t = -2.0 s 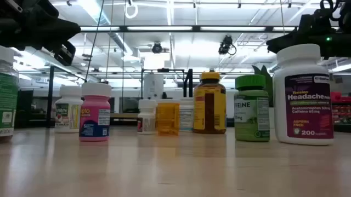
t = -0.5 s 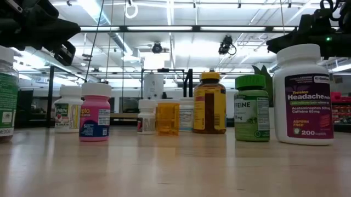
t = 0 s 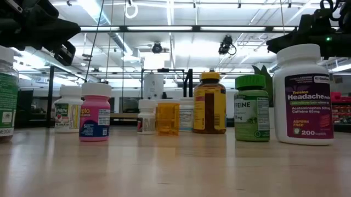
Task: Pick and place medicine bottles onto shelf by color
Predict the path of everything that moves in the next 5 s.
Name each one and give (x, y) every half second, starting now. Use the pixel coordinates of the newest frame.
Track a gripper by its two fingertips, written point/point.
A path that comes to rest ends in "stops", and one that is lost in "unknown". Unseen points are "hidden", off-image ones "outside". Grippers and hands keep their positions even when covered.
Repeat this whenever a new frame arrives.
robot's right gripper: (266, 44)/(267, 49) (265, 44)/(267, 49) (266, 44)/(267, 49) (266, 44)/(267, 49) (266, 44)/(267, 49) (276, 20)/(277, 26) (270, 15)/(270, 21) (246, 29)/(246, 35) (233, 25)/(233, 31) (230, 27)/(229, 37) (224, 16)/(223, 28)

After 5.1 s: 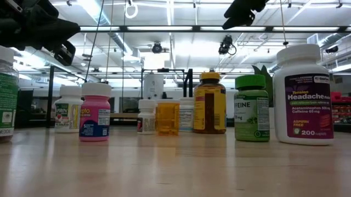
amber bottle with yellow cap: (210, 103) (210, 103) (210, 103) (210, 103) (210, 103) (207, 98) (193, 73) (179, 48) (155, 57) (154, 72) (162, 78)
robot's right gripper: (224, 18)/(222, 29) (219, 21)/(217, 33) (216, 26)/(213, 38) (212, 64)/(210, 70) (207, 75)/(206, 81) (208, 81)/(207, 84) (206, 60)/(205, 66) (181, 21)/(181, 31) (154, 35)/(155, 40) (152, 51)/(155, 55) (162, 59)/(164, 61)

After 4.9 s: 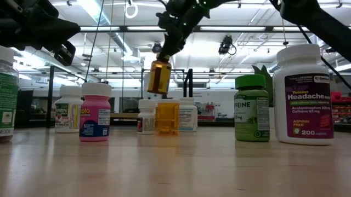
amber bottle with yellow cap: (160, 75) (169, 91) (169, 92) (172, 94) stops
robot's right gripper: (159, 57)/(161, 60) (166, 74)/(168, 76) (167, 75)/(170, 77) (168, 77)/(171, 79) (168, 80)/(172, 82) (163, 69)/(167, 72) (154, 40)/(157, 46) (157, 26)/(154, 38) (194, 30)/(188, 46) (220, 20)/(212, 38) (264, 23)/(254, 40)

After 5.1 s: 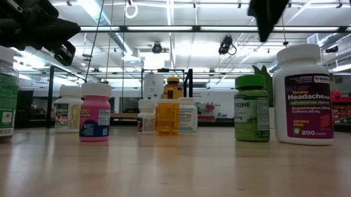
white headache relief bottle: (302, 96) (302, 96) (302, 96) (302, 82) (265, 73) (219, 65) (173, 58) (171, 66) (170, 74) (168, 83) (167, 83)
robot's left gripper: (79, 30)/(77, 28) (79, 30)/(77, 28) (79, 30)/(77, 28) (79, 30)/(77, 28) (79, 30)/(77, 28) (79, 30)/(77, 28) (79, 30)/(78, 28) (79, 30)/(77, 28) (79, 30)/(77, 28) (79, 30)/(77, 28) (79, 1)/outside
robot's right gripper: (274, 26)/(265, 43) (303, 47)/(287, 65) (310, 78)/(294, 86) (307, 65)/(294, 75) (278, 38)/(273, 48) (214, 36)/(214, 48) (178, 47)/(176, 53) (161, 69)/(162, 69) (164, 78)/(163, 78) (172, 74)/(170, 75) (180, 75)/(178, 77)

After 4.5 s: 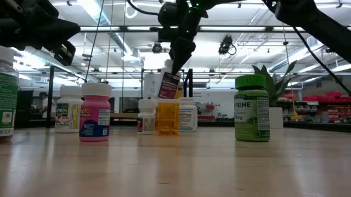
white headache relief bottle: (168, 83) (167, 83) (165, 84) (165, 84) (166, 86) (169, 87) (175, 90) (189, 97) (227, 115) (233, 119) (231, 119)
robot's left gripper: (79, 30)/(77, 28) (79, 1)/outside (80, 4)/(78, 1) (81, 8)/(78, 5) (80, 7)/(79, 5) (81, 16)/(79, 13) (81, 16)/(79, 14) (81, 16)/(79, 13) (80, 32)/(79, 30) stops
robot's right gripper: (172, 74)/(170, 75) (180, 75)/(178, 77) (172, 77)/(170, 78) (169, 76)/(168, 77) (169, 79)/(168, 80) (172, 79)/(170, 81) (171, 80)/(170, 81) (170, 80)/(169, 81) (187, 49)/(186, 52) (223, 83)/(224, 82) (224, 106)/(222, 102)

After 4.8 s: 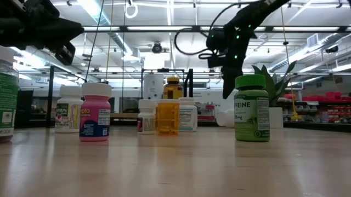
white headache relief bottle: (231, 119) (230, 119) (228, 118) (228, 114) (228, 103) (224, 89) (201, 63) (180, 46) (168, 42) (164, 42) (161, 42)
robot's left gripper: (83, 31)/(81, 27) (83, 31)/(81, 28) (86, 33)/(85, 31) (88, 34)/(86, 33) (88, 33)/(87, 31) (93, 32)/(92, 30) (112, 42)/(110, 34) (130, 37)/(131, 25) (149, 30)/(150, 19) (155, 31)/(156, 22) (155, 30)/(156, 23)
robot's right gripper: (224, 99)/(224, 97) (226, 107)/(223, 104) (230, 111)/(226, 107) (231, 122)/(226, 118) (237, 119)/(233, 117) (232, 86)/(226, 89) (206, 45)/(197, 53) (174, 44)/(172, 47) (162, 44)/(162, 47) (157, 42)/(157, 44) (157, 41)/(157, 44)

